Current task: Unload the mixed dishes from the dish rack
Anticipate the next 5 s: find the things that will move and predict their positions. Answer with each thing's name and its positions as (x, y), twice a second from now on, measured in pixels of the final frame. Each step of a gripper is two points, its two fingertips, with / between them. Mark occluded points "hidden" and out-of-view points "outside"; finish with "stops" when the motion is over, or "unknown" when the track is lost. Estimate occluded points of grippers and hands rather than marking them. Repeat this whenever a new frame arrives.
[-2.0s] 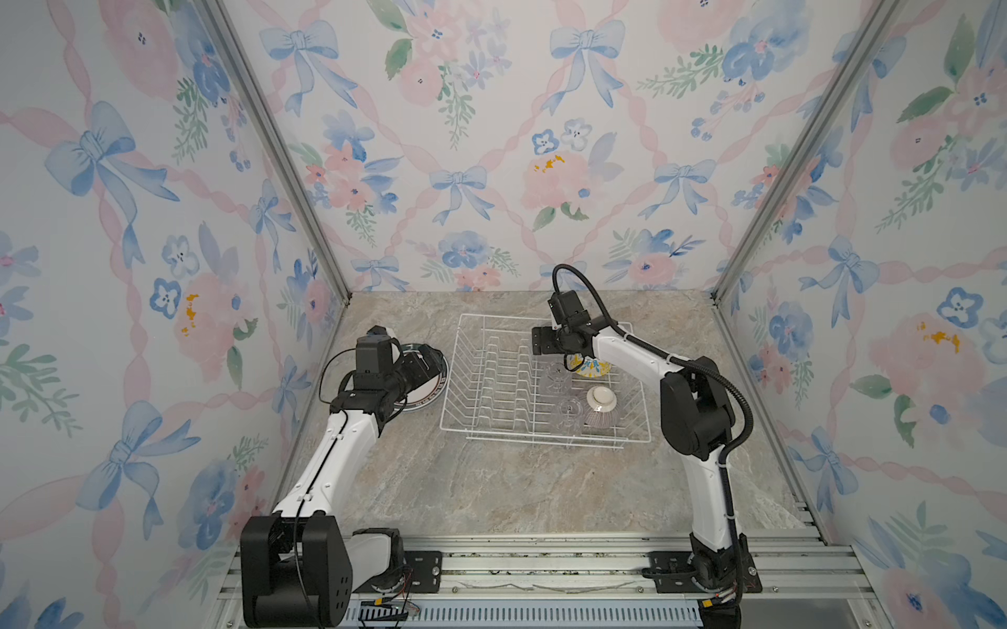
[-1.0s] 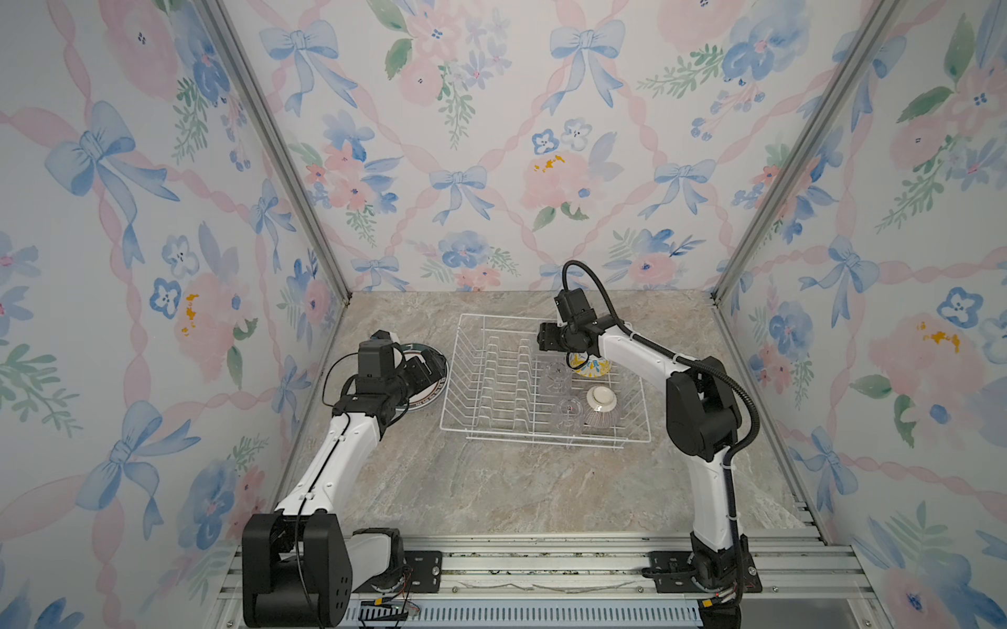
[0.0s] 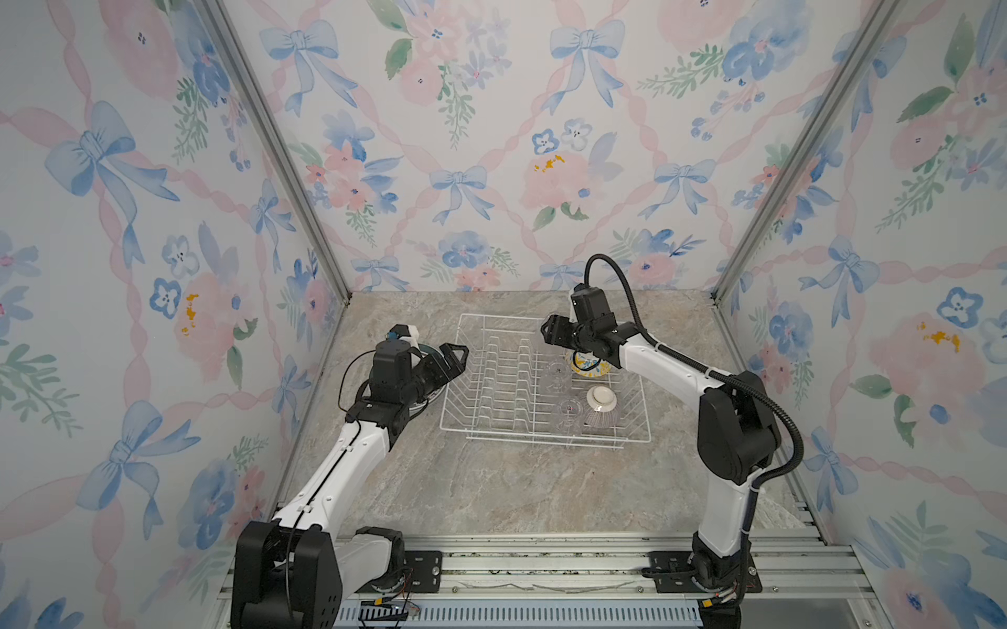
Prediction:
clear glass cup: (551, 330) (548, 319) (545, 314) (542, 313) (538, 313) (532, 314) (528, 314) (526, 314) hidden hidden (360, 340)
robot's left gripper: (440, 369)/(466, 350) (460, 360)/(484, 342) (475, 350)/(498, 333) (500, 340)/(519, 327) (520, 332)/(533, 324) (531, 332)/(540, 326) (543, 322)/(544, 322) (534, 330)/(535, 330) (489, 323)/(491, 322) (380, 334)/(382, 333) (363, 340)/(365, 339)
robot's right gripper: (543, 328)/(566, 333) (542, 311)/(563, 319) (543, 309)/(563, 319) (541, 308)/(559, 322) (537, 307)/(553, 323) (532, 308)/(546, 326) (536, 304)/(548, 324) (547, 292)/(563, 317) (566, 296)/(588, 317) (592, 330)/(627, 340) (615, 361)/(653, 365)

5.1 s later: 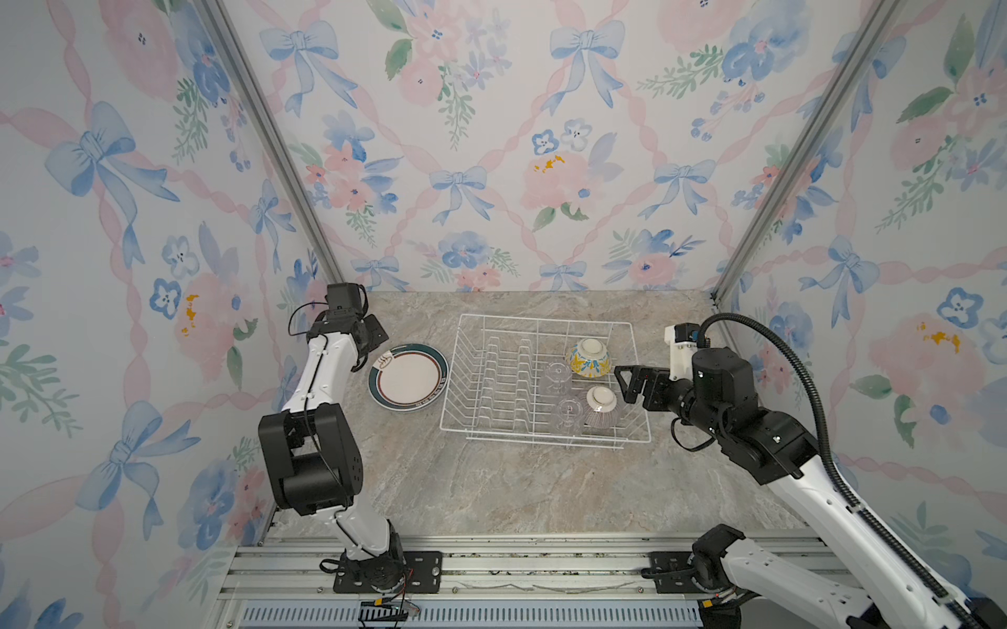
robot's left gripper: (368, 341)/(370, 340) (361, 332)/(363, 331) (364, 349)/(372, 344) (349, 351)/(382, 332) (356, 327)/(393, 309) (392, 369)/(431, 351) (398, 387)/(436, 372) (400, 396)/(439, 384) (394, 398)/(431, 383) stops
robot's right gripper: (617, 369)/(656, 372) (621, 383)/(662, 385) (617, 386)/(658, 389) (616, 391)/(657, 394) (610, 396)/(651, 396) (578, 399)/(616, 396) (562, 371)/(600, 368) (553, 372)/(590, 370) (547, 370)/(584, 368) (533, 379)/(570, 374) (536, 381)/(567, 376)

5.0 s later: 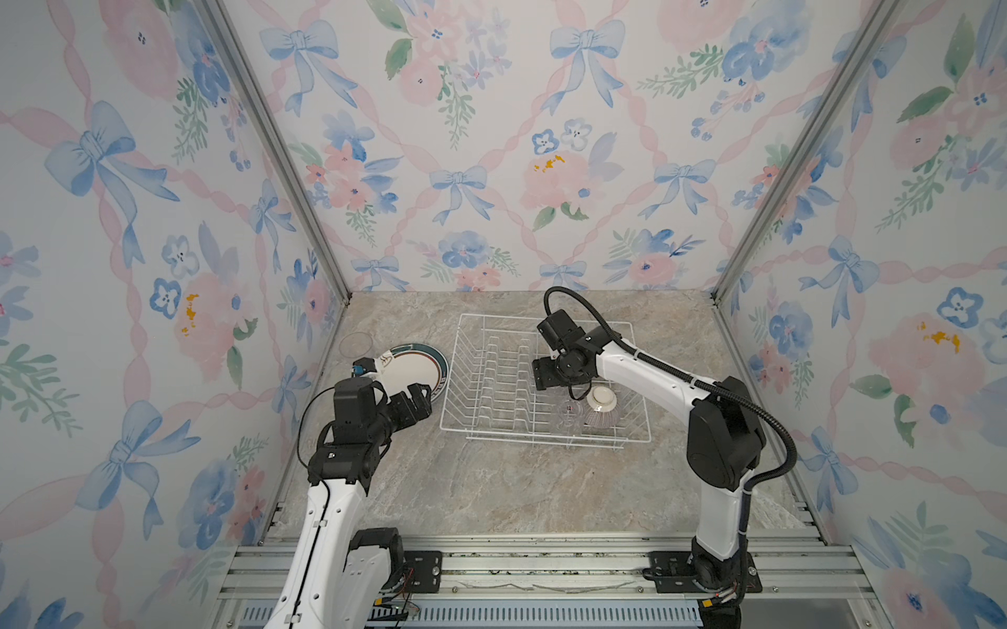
clear glass cup: (549, 377) (549, 377) (547, 375) (546, 373) (535, 350) (524, 328) (514, 313) (508, 306) (501, 303) (488, 307) (480, 310)
robot's left gripper: (393, 404)/(429, 389) (390, 405)/(425, 389) (390, 405)/(425, 389) (392, 404)/(427, 389) (430, 371)/(461, 359) (470, 347)/(493, 337) (501, 331)/(516, 326) (513, 317)/(521, 317) (522, 314)/(523, 314) (513, 321)/(514, 321) (451, 326)/(453, 326)
robot's right gripper: (536, 381)/(567, 376) (536, 384)/(565, 379) (537, 382)/(563, 378) (537, 372)/(563, 371) (531, 347)/(554, 353) (519, 322)/(536, 337) (518, 308)/(531, 326) (516, 305)/(525, 325) (520, 300)/(527, 320) (529, 298)/(541, 324) (567, 322)/(595, 335)

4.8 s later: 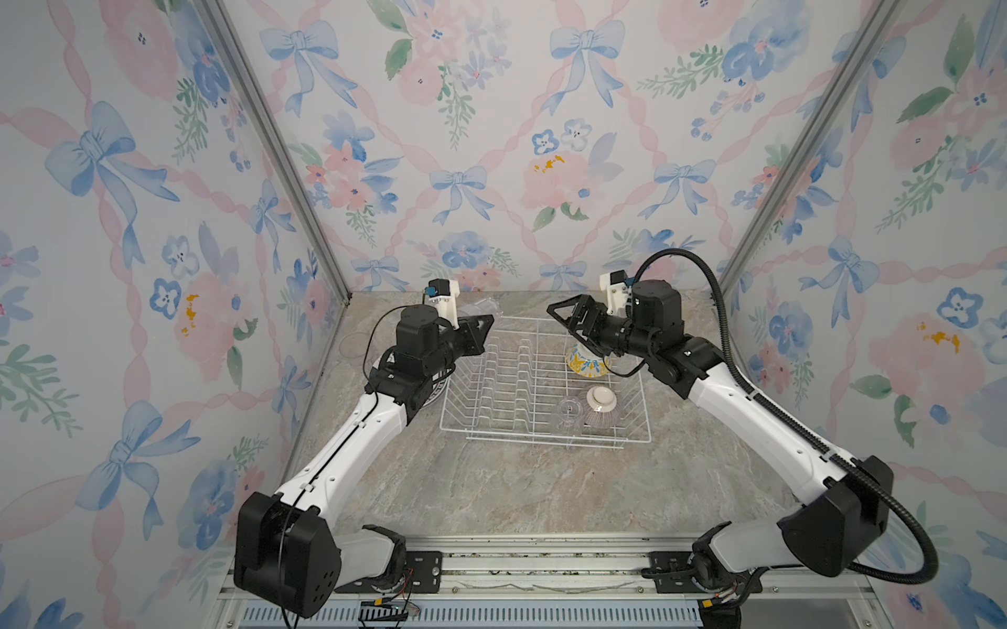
clear glass cup: (480, 310) hidden hidden hidden hidden (348, 376) (348, 376) (348, 376) (348, 376) hidden (348, 376)
robot's left gripper: (489, 319)/(490, 319) (384, 359)/(386, 358) (362, 388)/(365, 386) (361, 379)/(363, 378) (358, 383)/(370, 377) (337, 377)/(373, 355) (375, 388)/(413, 368) (401, 413)/(436, 396) (409, 409)/(441, 392) (418, 403)/(449, 385) (427, 405)/(459, 388)
robot's right gripper: (549, 308)/(570, 328) (576, 348)/(611, 353) (586, 367)/(622, 366) (590, 389)/(627, 385) (589, 392)/(626, 388) (581, 400)/(617, 393) (563, 418)/(599, 410) (569, 421)/(607, 409) (554, 415)/(591, 405) (549, 420)/(586, 408) (549, 420)/(583, 409)

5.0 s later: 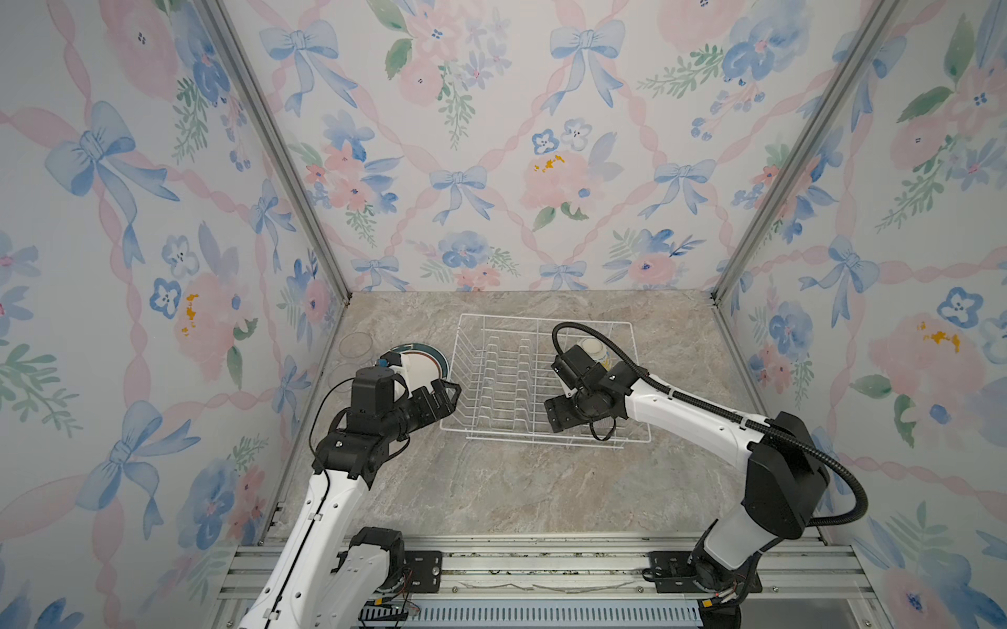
clear glass cup: hidden hidden hidden hidden (554, 399) (549, 384) (544, 370) (540, 364) (536, 359) stops
robot's left gripper: (427, 405)/(459, 388) (440, 404)/(472, 390) (454, 402)/(488, 390) (458, 402)/(492, 390) (459, 399)/(493, 387) (467, 394)/(499, 383) (484, 392)/(507, 385) (507, 383)/(528, 379) (527, 366)/(541, 366) (534, 361)/(543, 361) (538, 359)/(544, 359)
robot's right gripper: (549, 420)/(583, 409) (548, 421)/(579, 411) (548, 419)/(575, 410) (547, 416)/(573, 410) (545, 399)/(571, 398) (544, 379)/(567, 383) (541, 363)/(560, 373) (536, 358)/(552, 370) (536, 354)/(550, 367) (536, 347)/(547, 362) (538, 341)/(549, 357)

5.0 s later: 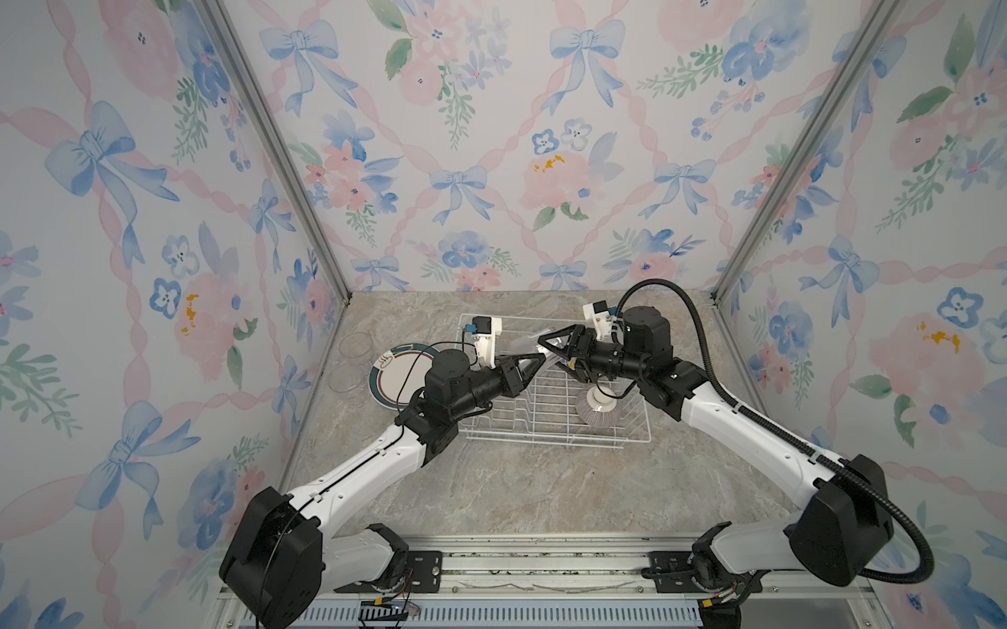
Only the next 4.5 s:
clear glass cup: (533, 352) (527, 354) (519, 356) (511, 359) (481, 364) hidden hidden hidden hidden hidden
robot's left gripper: (538, 359)/(544, 359) (536, 359)/(537, 358) (527, 366)/(528, 366) (520, 369)/(522, 369) (500, 373)/(502, 373) (423, 383)/(425, 382) (366, 415)/(368, 413) (355, 421)/(357, 420) (353, 417)/(355, 416) (347, 420)/(364, 411)
robot's right gripper: (538, 341)/(549, 357) (535, 342)/(548, 364) (541, 340)/(554, 361) (542, 342)/(558, 362) (553, 345)/(577, 354) (559, 352)/(585, 359) (573, 359)/(599, 364) (585, 366)/(611, 372) stops

